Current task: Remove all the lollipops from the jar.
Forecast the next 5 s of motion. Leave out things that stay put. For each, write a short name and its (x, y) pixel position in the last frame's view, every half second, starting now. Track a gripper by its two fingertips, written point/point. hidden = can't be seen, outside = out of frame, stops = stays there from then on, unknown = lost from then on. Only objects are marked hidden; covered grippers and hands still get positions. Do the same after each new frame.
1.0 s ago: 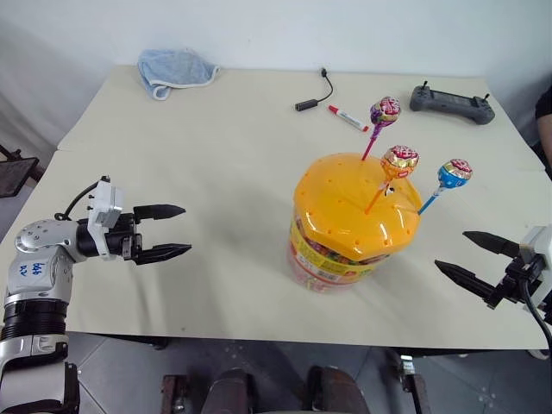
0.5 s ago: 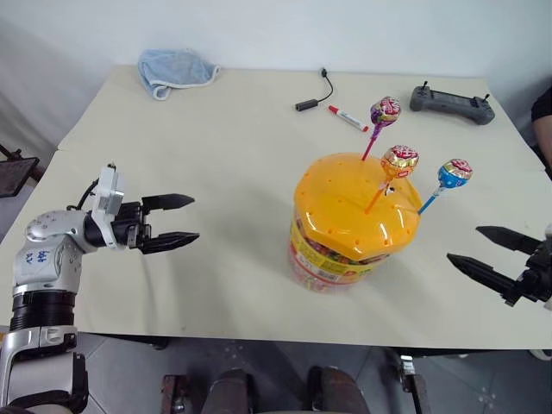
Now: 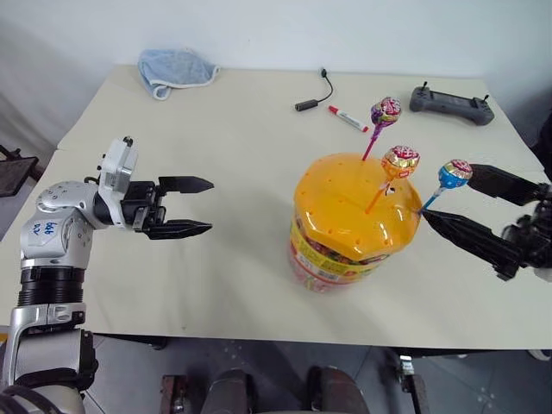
blue lollipop: (446, 184) (449, 186) (525, 107) (506, 211) (495, 259) (483, 262) (486, 268) (488, 270) (488, 269) (489, 270) (483, 264)
orange lollipop: (392, 175) (396, 176) (408, 178) (403, 175) (403, 175) (402, 174) (405, 175) (408, 177) (440, 121) (550, 79) (478, 198)
purple lollipop: (380, 124) (385, 125) (387, 124) (387, 124) (384, 124) (383, 124) (386, 124) (389, 125) (389, 123) (392, 123) (384, 121)
left gripper: (214, 185)/(212, 226) (216, 185)/(213, 226) (217, 182)/(213, 225) (222, 166)/(215, 215) (226, 155)/(220, 208) (229, 153)/(222, 206) (231, 154)/(223, 205) (230, 155)/(223, 207) (229, 155)/(223, 207) (235, 157)/(229, 209) (237, 169)/(231, 222)
right gripper: (452, 167)/(422, 211) (422, 171)/(411, 189) (495, 93)/(491, 100) (487, 206)/(485, 209) (489, 253)/(480, 257) (511, 247)/(472, 255) (448, 179)/(423, 224) (362, 179)/(355, 221) (387, 120)/(384, 129) (539, 44)/(536, 49) (466, 198)/(463, 200)

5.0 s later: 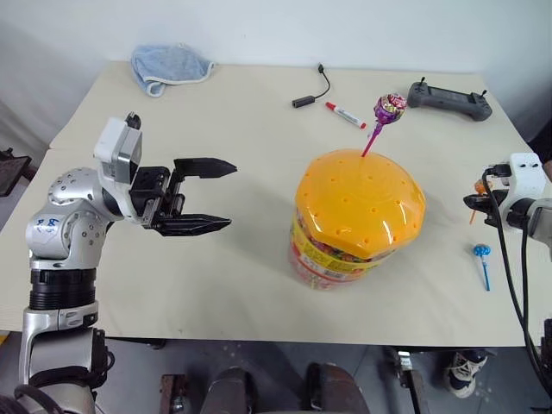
orange lollipop: (478, 198) (453, 203) (456, 209) (455, 208) (457, 210) (457, 210) (457, 210) (455, 208) (457, 209) (458, 209) (463, 212)
purple lollipop: (384, 121) (386, 122) (384, 121) (384, 121) (396, 108) (447, 39) (527, 99) (550, 229) (537, 237) (533, 247) (538, 250)
left gripper: (237, 169)/(231, 222) (225, 162)/(222, 216) (222, 138)/(218, 197) (208, 137)/(204, 193) (171, 157)/(172, 208) (169, 159)/(171, 212) (182, 162)/(180, 216) (198, 172)/(196, 223) (199, 182)/(201, 226) (200, 187)/(203, 227) (182, 212)/(187, 247)
right gripper: (466, 198)/(463, 200) (478, 202)/(445, 206) (466, 151)/(438, 175) (388, 120)/(377, 153) (361, 110)/(358, 127) (409, 45)/(406, 53) (497, 105)/(493, 110) (539, 229)/(536, 232) (530, 235)/(527, 238) (526, 229)/(494, 241) (436, 235)/(424, 270)

